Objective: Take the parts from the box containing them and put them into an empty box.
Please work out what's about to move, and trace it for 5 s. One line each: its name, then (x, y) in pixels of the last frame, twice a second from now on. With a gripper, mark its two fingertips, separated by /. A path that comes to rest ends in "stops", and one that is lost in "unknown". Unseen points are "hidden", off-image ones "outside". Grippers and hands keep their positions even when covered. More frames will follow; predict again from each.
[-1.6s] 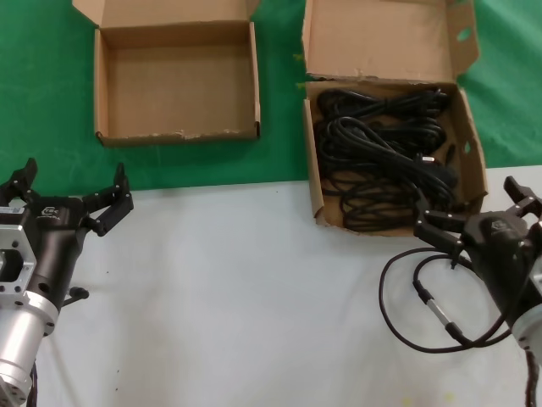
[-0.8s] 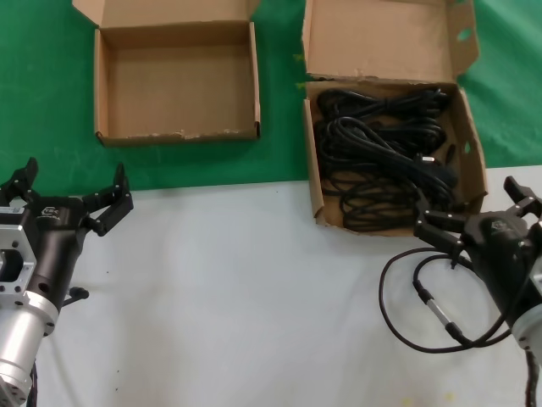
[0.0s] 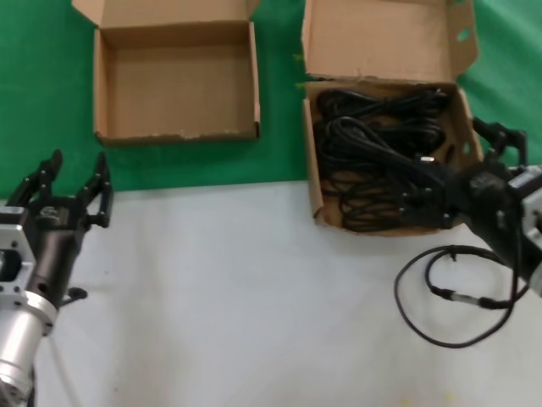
bundled black power cord: (390, 159) (390, 159) (390, 159) (390, 159) (390, 157) (390, 153) (360, 109) (258, 59) (182, 56) (153, 85) (153, 84)
robot's left gripper: (58, 154)/(102, 156) (73, 152)/(89, 152) (78, 152)/(84, 152) stops
robot's right gripper: (393, 175)/(473, 122) (384, 196)/(428, 116) (384, 185)/(411, 108) (381, 183)/(396, 129) (387, 169)/(393, 146) (388, 153)/(392, 142) (367, 114)/(370, 101) (258, 62)/(258, 48) (181, 56)/(182, 42) (175, 61)/(175, 36) (211, 31)/outside

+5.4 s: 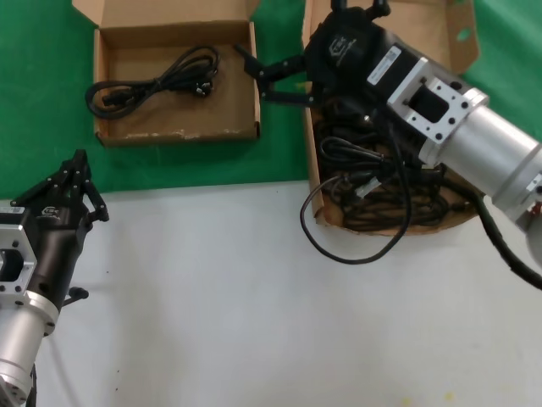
robot's left gripper: (78, 152)/(84, 152) (75, 152)/(86, 153) (63, 155)/(95, 156) (43, 160)/(110, 162) (28, 167)/(118, 170) (24, 170)/(119, 173) stops
robot's right gripper: (243, 40)/outside (255, 58)/outside (289, 81)/(371, 3) (325, 107)/(412, 49) (361, 137)/(449, 98) (398, 171)/(485, 149) (419, 192)/(507, 179) stops

